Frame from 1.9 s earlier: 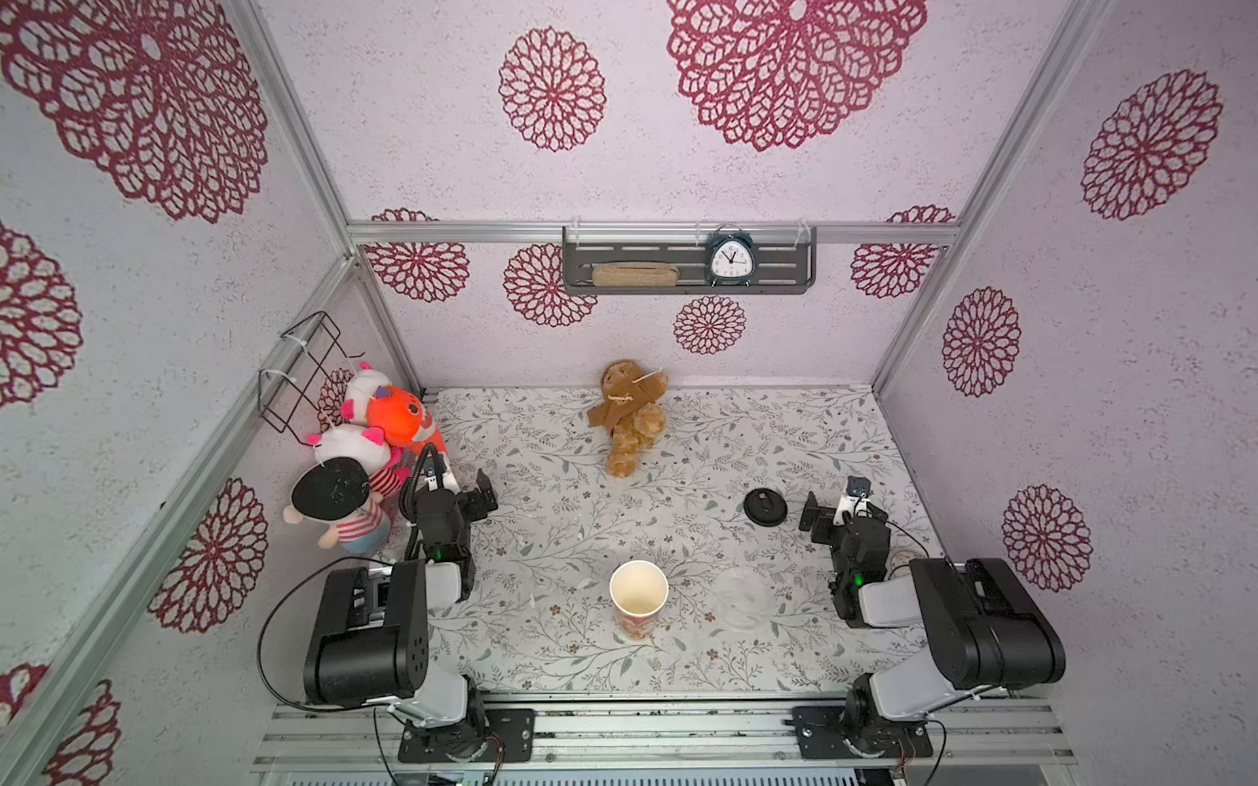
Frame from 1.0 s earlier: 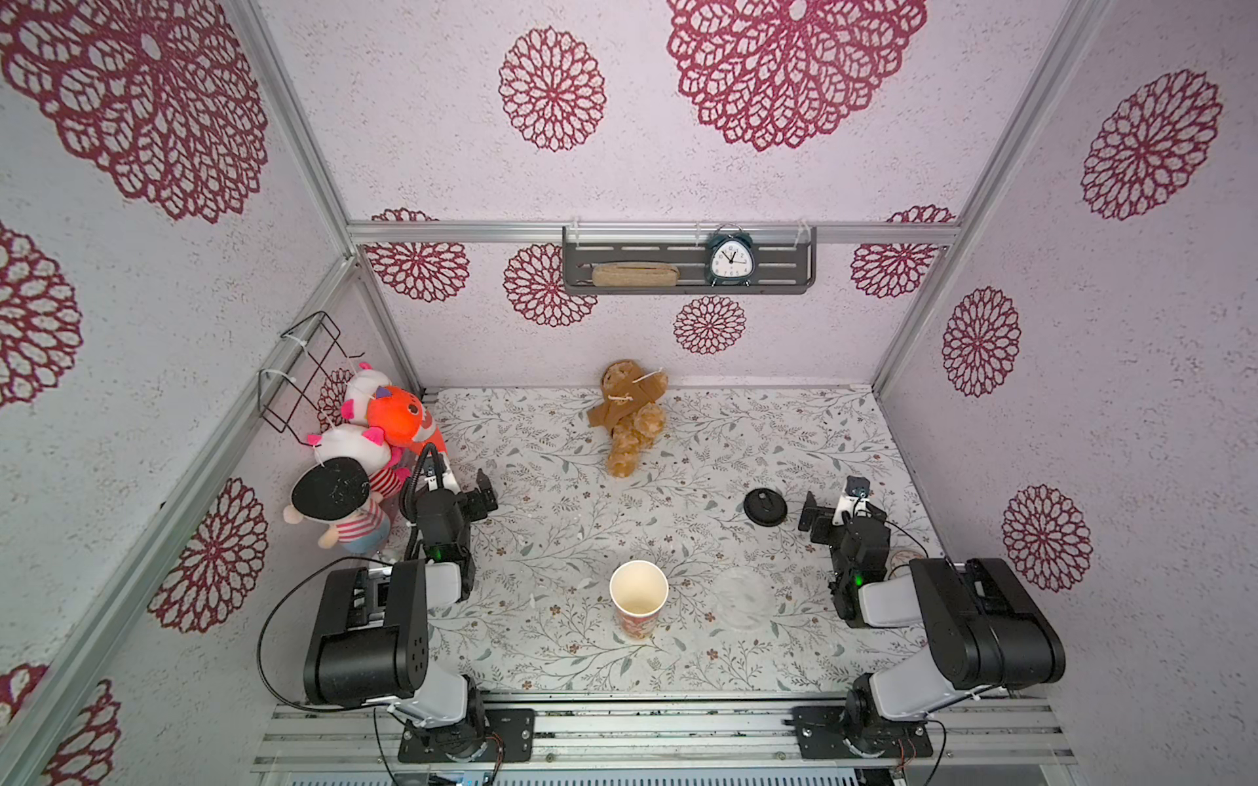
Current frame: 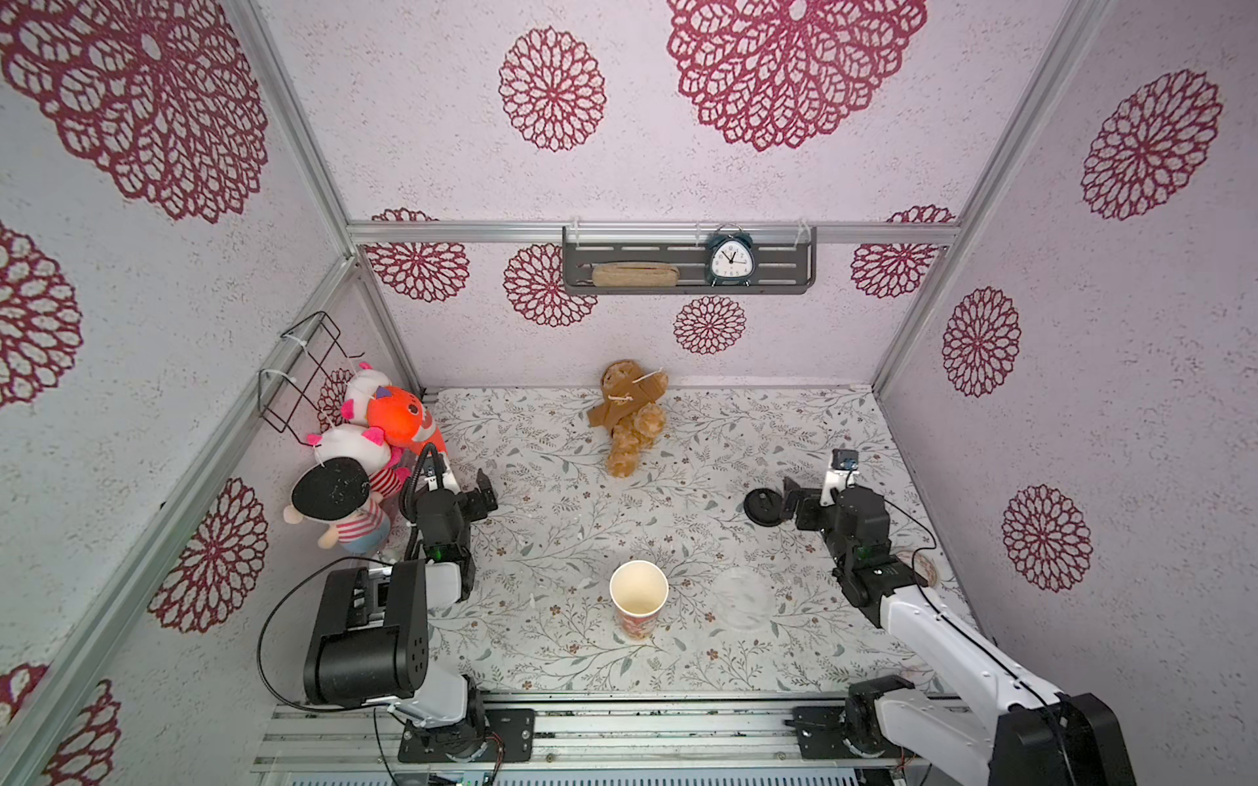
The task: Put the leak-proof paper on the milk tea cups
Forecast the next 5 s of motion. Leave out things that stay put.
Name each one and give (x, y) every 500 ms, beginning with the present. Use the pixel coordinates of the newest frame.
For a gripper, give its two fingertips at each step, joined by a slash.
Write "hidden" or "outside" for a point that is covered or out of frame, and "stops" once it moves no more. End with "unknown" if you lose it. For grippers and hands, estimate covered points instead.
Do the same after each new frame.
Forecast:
paper milk tea cup: (639, 597) (639, 597) (639, 597) (639, 597) (635, 595) (633, 593) (647, 568) (661, 534) (666, 520) stops
robot's left gripper: (431, 484)/(480, 472) (397, 466)/(451, 441) (448, 490)/(497, 474) (483, 496)/(531, 493) (497, 506)/(545, 507) stops
robot's right gripper: (786, 480)/(838, 482) (711, 570)/(756, 550) (676, 648)/(706, 603) (644, 651)/(670, 601) (617, 632)/(645, 584) (612, 616)/(644, 572) (616, 596)/(648, 560) (637, 543)/(668, 517) (650, 522)/(683, 501) (644, 516)/(687, 493) (648, 510)/(692, 487)

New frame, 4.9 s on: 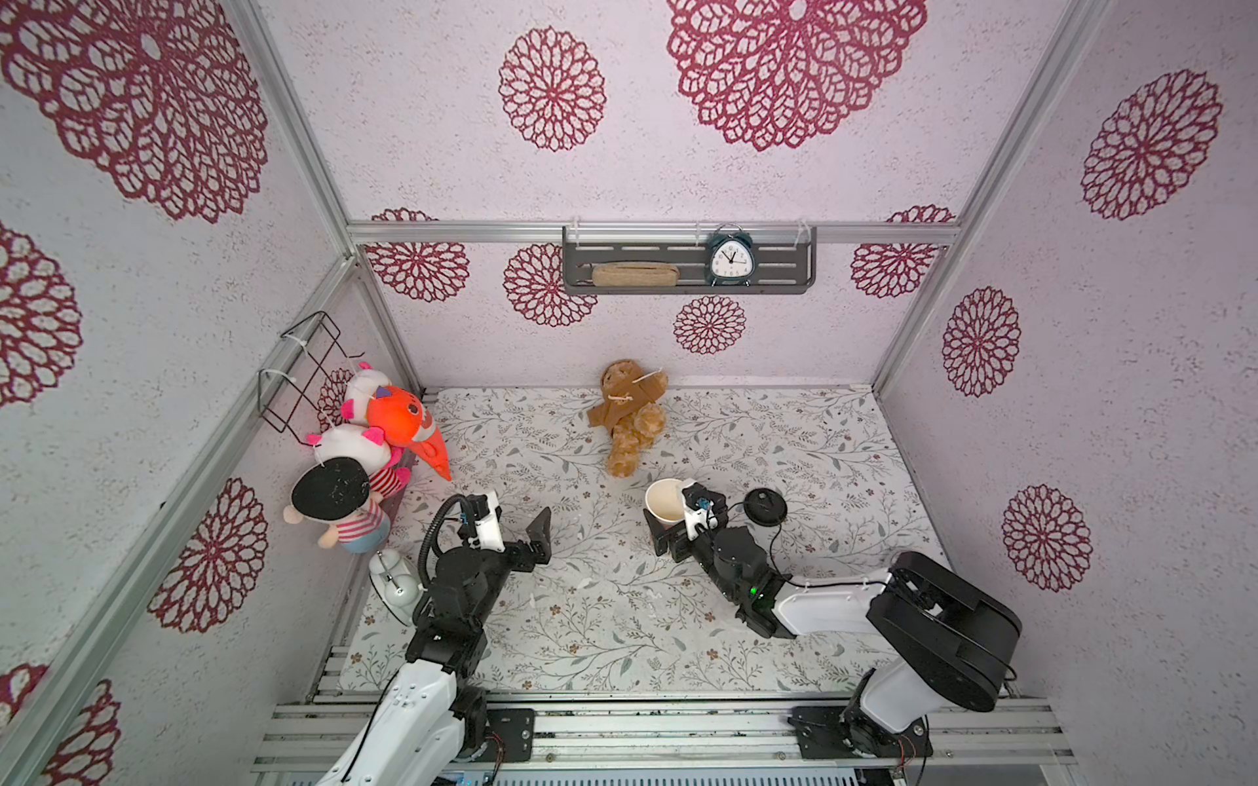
round translucent leak-proof paper: (739, 595) (739, 595) (739, 595) (739, 595) (737, 595) (733, 594) (728, 552) (722, 482) (671, 451) (656, 486) (663, 500)
robot's left gripper: (501, 508)/(548, 510) (495, 507)/(544, 508) (480, 490)/(531, 481) (509, 489)/(557, 478) (519, 502)/(566, 493) stops
robot's right gripper: (647, 509)/(691, 486) (652, 528)/(694, 503) (718, 525)/(766, 515) (759, 588)/(798, 597) (753, 599)/(780, 609) (754, 600)/(762, 603) (763, 591)/(765, 592) (768, 478)/(769, 478) (684, 441)/(685, 441) (680, 482)/(681, 482) (693, 489)/(695, 489)

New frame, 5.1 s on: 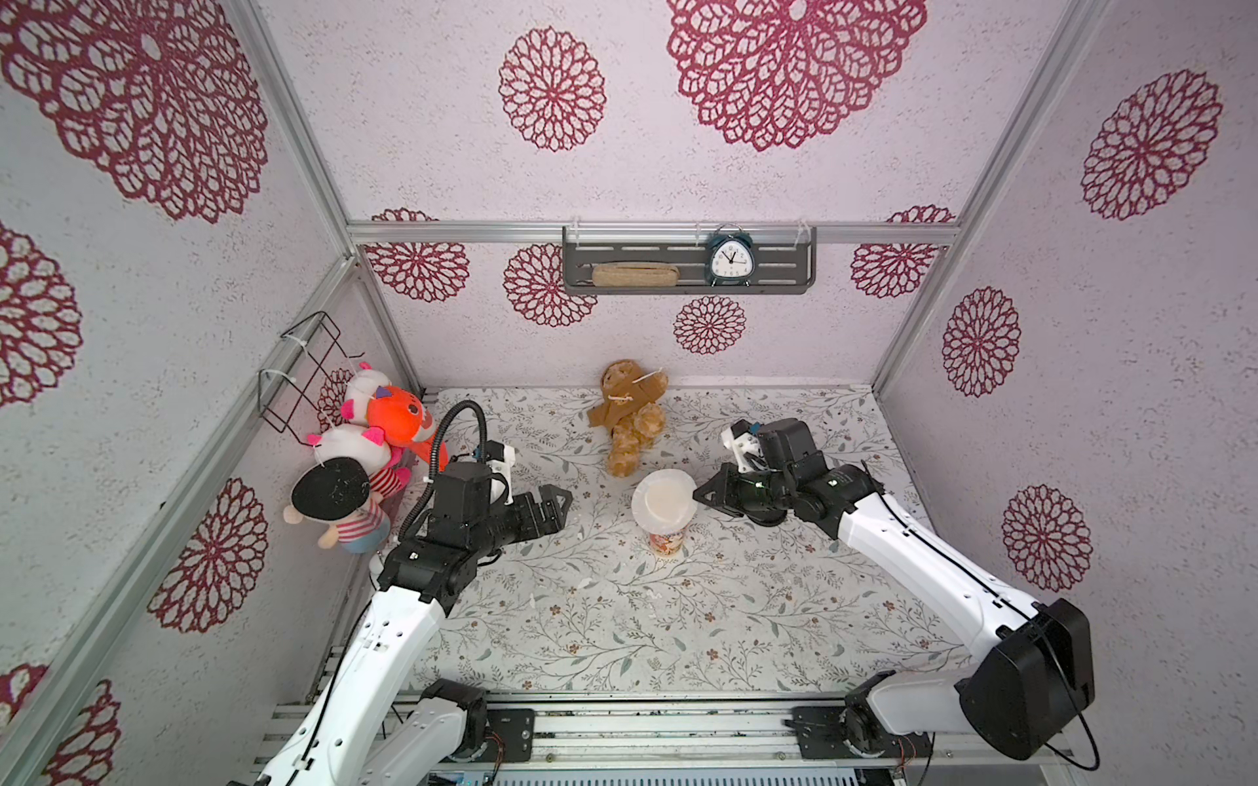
black cup lid: (765, 507) (765, 507) (765, 507) (765, 507) (765, 507) (765, 507) (765, 507) (765, 507) (765, 507) (758, 497) (727, 475)
robot's left gripper: (526, 507)/(572, 496) (526, 508)/(571, 497) (526, 508)/(571, 497) (526, 508)/(571, 497) (547, 494)/(590, 484) (572, 491)/(614, 484) (573, 490)/(615, 483) (571, 489)/(614, 482) (571, 489)/(614, 482) (571, 490)/(613, 483) (583, 496)/(616, 490)
robot's right gripper: (695, 493)/(696, 494) (705, 499)/(706, 499) (702, 495)/(705, 496) (704, 495)/(710, 498) (750, 485)/(777, 498) (752, 496)/(793, 506) (749, 499)/(788, 508) (747, 501)/(784, 509) (748, 501)/(783, 508) (745, 483)/(780, 486) (704, 454)/(742, 446)

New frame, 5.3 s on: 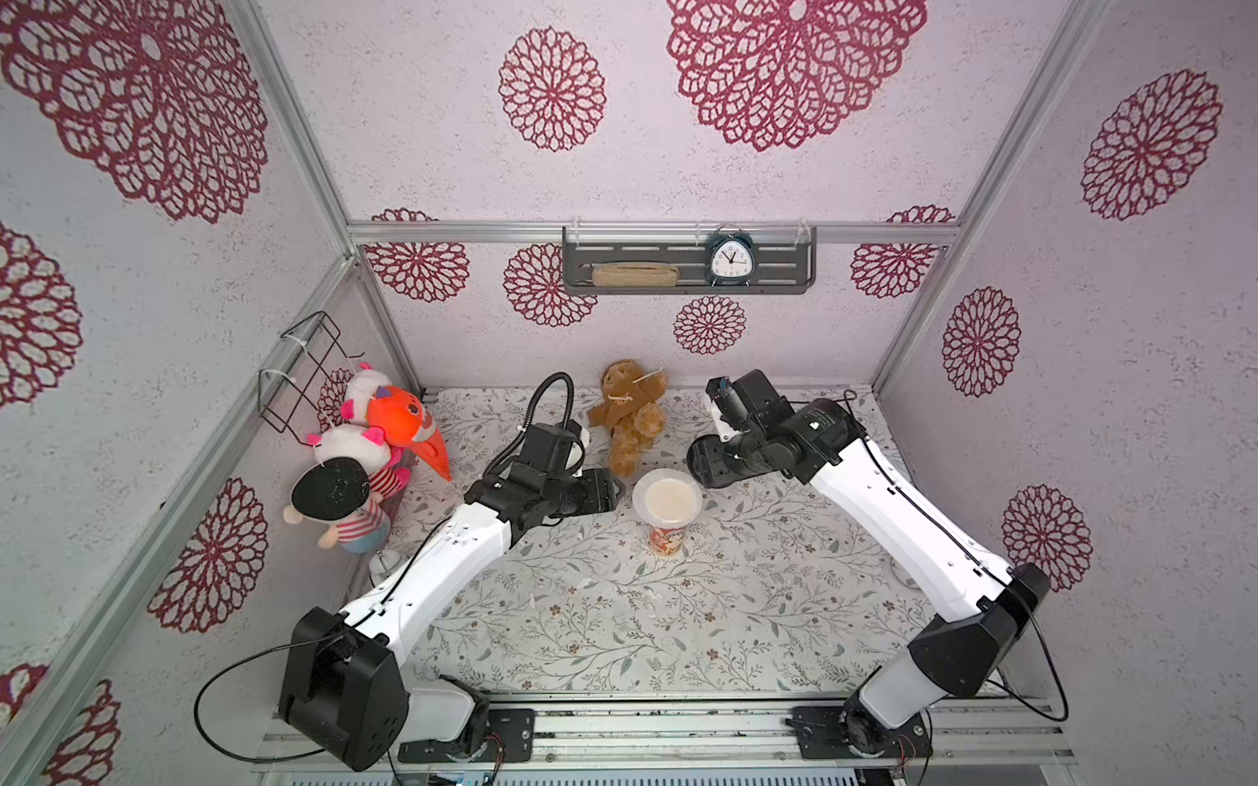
black cup lid: (708, 462) (715, 465) (719, 469) (705, 476) (691, 482) (676, 489) (671, 496) stops
robot's left gripper: (594, 495)/(625, 489) (591, 498)/(625, 493) (601, 501)/(635, 497) (604, 500)/(638, 496) (595, 504)/(633, 501) (574, 492)/(618, 488) (563, 494)/(609, 489) stops
robot's right gripper: (698, 466)/(735, 457) (710, 466)/(748, 457) (713, 472)/(750, 463) (710, 477)/(747, 467) (682, 485)/(717, 473) (662, 493)/(695, 479) (656, 503)/(688, 487) stops

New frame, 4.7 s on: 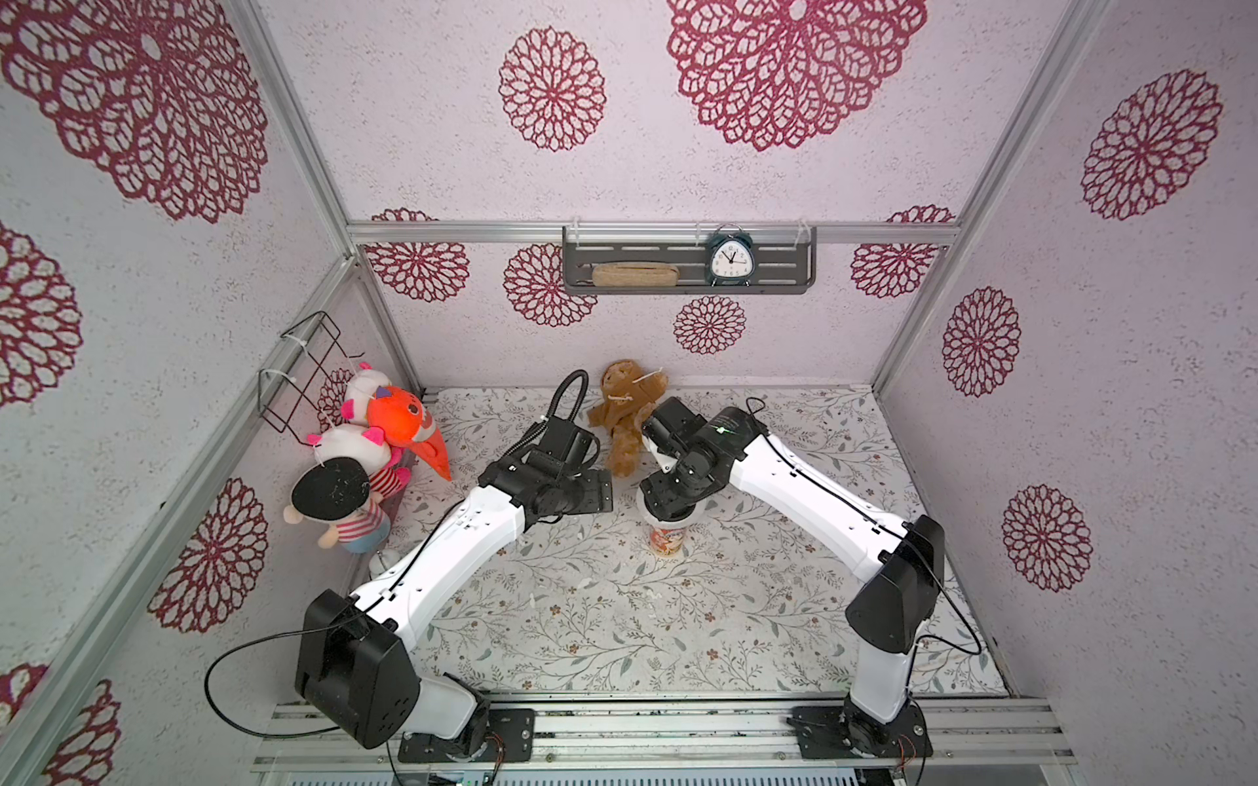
robot's left gripper: (561, 496)/(608, 491) (563, 497)/(609, 492) (564, 497)/(610, 492) (587, 458)/(632, 456) (625, 485)/(668, 490) stops
robot's right gripper: (654, 506)/(691, 487) (655, 505)/(693, 486) (653, 505)/(695, 484) (684, 476)/(733, 464) (731, 491)/(777, 494) (733, 494)/(779, 498) (734, 499)/(780, 503) (734, 499)/(779, 503) (732, 498)/(776, 503) (722, 499)/(766, 503) (693, 495)/(732, 495)

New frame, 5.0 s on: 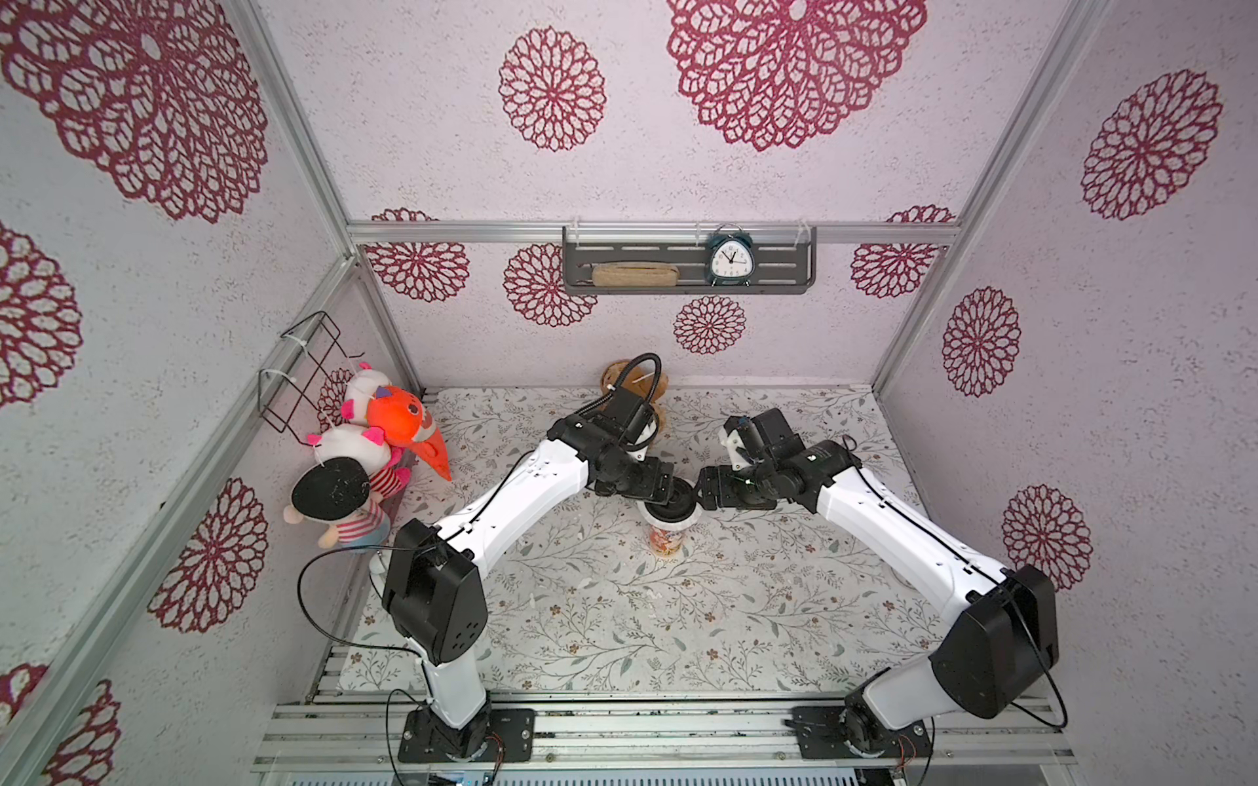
robot's left gripper: (629, 489)/(671, 494) (630, 490)/(672, 494) (629, 493)/(671, 497) (629, 493)/(671, 497) (629, 493)/(670, 497) (628, 490)/(670, 494) (627, 454)/(671, 459) (609, 498)/(643, 496) (616, 493)/(648, 489) (618, 497)/(649, 494) (620, 503)/(648, 498)
robot's right gripper: (693, 495)/(732, 495) (694, 497)/(722, 498) (691, 500)/(717, 501) (690, 475)/(718, 475) (677, 498)/(704, 497) stops

